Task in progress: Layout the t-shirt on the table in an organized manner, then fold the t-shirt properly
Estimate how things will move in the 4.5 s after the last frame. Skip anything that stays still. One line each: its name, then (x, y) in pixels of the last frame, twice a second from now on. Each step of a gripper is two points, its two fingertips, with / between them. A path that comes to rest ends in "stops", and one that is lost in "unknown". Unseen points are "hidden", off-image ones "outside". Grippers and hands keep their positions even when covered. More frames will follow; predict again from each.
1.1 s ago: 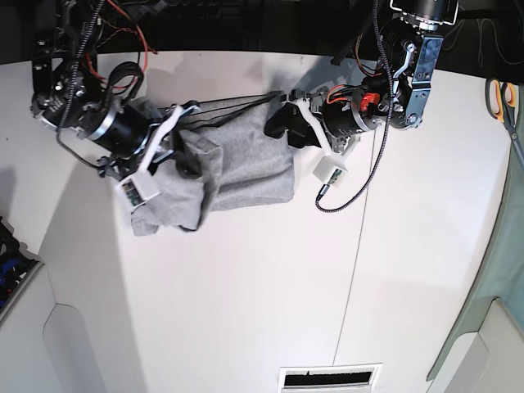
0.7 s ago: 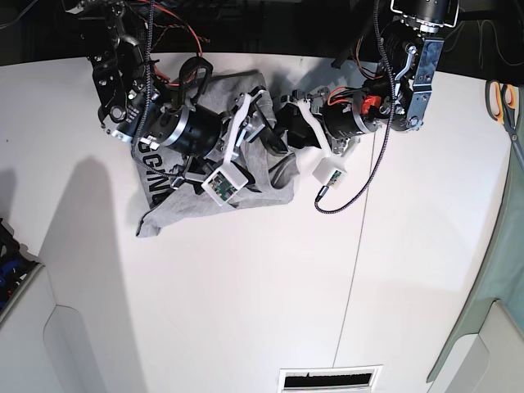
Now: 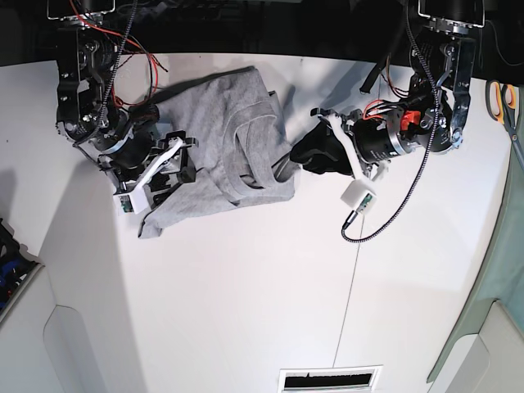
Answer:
grey printed t-shirt: (210, 149) (210, 149) (208, 151) (206, 152) (205, 159) (226, 163) (239, 167) stops
robot's left gripper: (301, 164)/(287, 154) (300, 163)/(286, 152) (294, 158)/(281, 147) (248, 122)/(246, 121) (216, 96)/(215, 96) (255, 173)/(254, 173) (255, 180)/(254, 180) (286, 184)/(285, 184) (353, 120)/(352, 119) outside
robot's right gripper: (194, 185)/(169, 189) (224, 243)/(207, 245) (230, 253)/(213, 256) (204, 260)/(203, 260) (188, 236)/(188, 236) (192, 176)/(191, 176) (219, 149)/(218, 149) (175, 172)/(175, 172) (115, 106)/(114, 106) outside

